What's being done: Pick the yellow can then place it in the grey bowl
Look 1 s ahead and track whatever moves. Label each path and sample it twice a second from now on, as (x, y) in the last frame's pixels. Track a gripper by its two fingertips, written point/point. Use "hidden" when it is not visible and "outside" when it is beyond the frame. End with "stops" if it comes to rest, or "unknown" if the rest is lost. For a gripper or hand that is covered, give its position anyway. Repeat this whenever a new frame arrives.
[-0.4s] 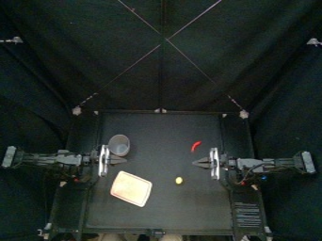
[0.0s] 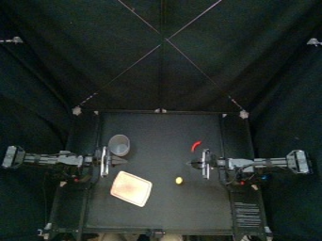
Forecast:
right gripper: (186, 163)/(186, 164) (179, 173)/(180, 176) (177, 173)/(179, 183)

